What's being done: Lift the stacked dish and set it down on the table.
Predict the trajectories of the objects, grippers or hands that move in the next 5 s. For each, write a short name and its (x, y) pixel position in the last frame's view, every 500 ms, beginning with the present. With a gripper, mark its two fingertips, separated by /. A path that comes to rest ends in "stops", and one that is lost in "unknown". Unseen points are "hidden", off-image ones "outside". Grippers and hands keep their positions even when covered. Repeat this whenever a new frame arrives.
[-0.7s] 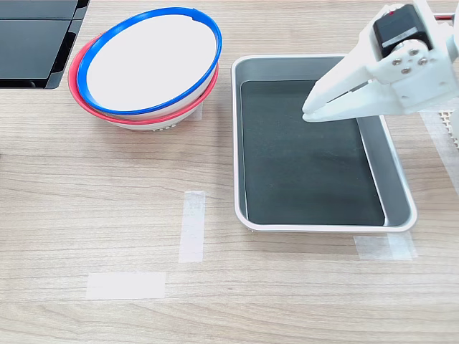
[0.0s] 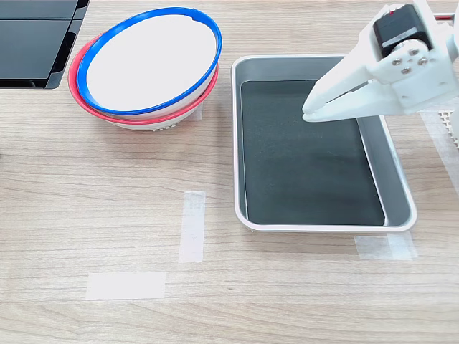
white bowl with blue rim: (149, 63) (149, 63) (149, 63) (149, 63) (149, 63) (146, 61) (118, 75) (87, 143) (102, 199) (114, 208) (120, 209)
white robot gripper: (303, 110)/(303, 118) (302, 104)/(303, 112) (300, 99)/(302, 107) (271, 77)/(282, 89) (202, 32)/(235, 53) (200, 42)/(218, 61) (192, 54)/(200, 74) (174, 107)/(181, 125) (183, 158)/(193, 169) (207, 140)/(216, 148) (239, 98)/(246, 103)

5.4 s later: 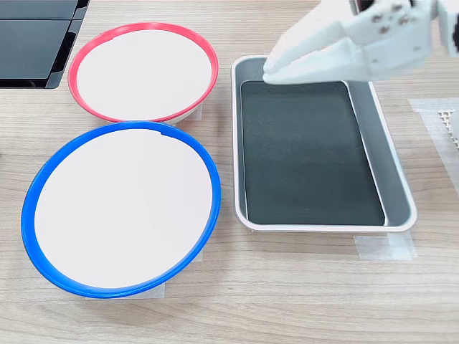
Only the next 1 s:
white robot gripper: (265, 70)/(265, 79) (292, 100)/(292, 107) (303, 107)/(303, 115)

